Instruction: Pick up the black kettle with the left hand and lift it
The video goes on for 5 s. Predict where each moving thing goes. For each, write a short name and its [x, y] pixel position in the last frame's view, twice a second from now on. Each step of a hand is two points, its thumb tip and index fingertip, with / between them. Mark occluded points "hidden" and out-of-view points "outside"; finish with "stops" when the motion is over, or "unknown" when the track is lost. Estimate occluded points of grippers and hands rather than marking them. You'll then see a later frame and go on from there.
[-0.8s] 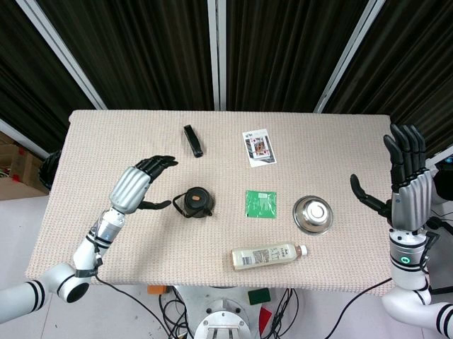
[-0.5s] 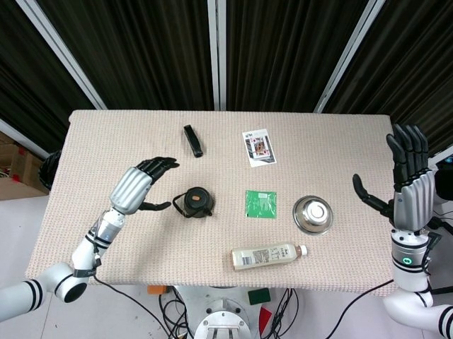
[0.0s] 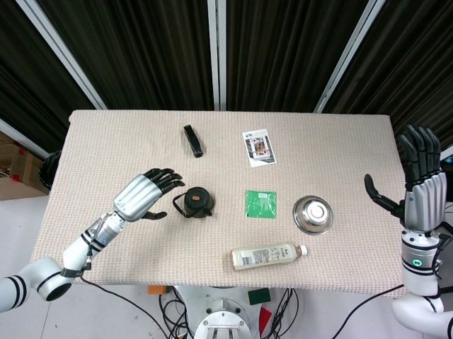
black kettle: [197, 203] [197, 203] [197, 203] [197, 203] [197, 203] [196, 203] [193, 204] [187, 206] [180, 212] [175, 218] [176, 203]
left robot hand: [166, 213]/[185, 184] [181, 237]/[194, 201] [183, 240]/[194, 205] [184, 243]/[195, 209] [181, 242]/[192, 211] [178, 243]/[186, 213] [175, 243]/[180, 215] [174, 242]/[175, 216] [178, 241]/[172, 217] [184, 233]/[174, 211] [194, 208]/[171, 196]
right robot hand: [367, 175]/[401, 136] [374, 174]/[408, 135] [371, 175]/[401, 136] [369, 175]/[397, 136] [371, 174]/[399, 136] [373, 174]/[400, 136] [373, 174]/[400, 136] [373, 174]/[400, 136] [375, 174]/[403, 136] [380, 173]/[411, 135] [382, 172]/[414, 134]

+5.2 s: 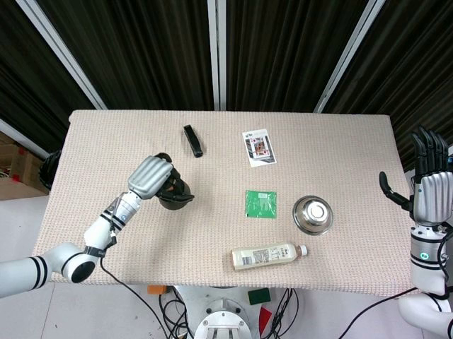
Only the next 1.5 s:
black kettle: [173, 194] [169, 189] [167, 186] [167, 186]
left robot hand: [193, 197]/[168, 186] [191, 188]/[165, 180] [190, 182]/[163, 178] [187, 179]/[163, 177]

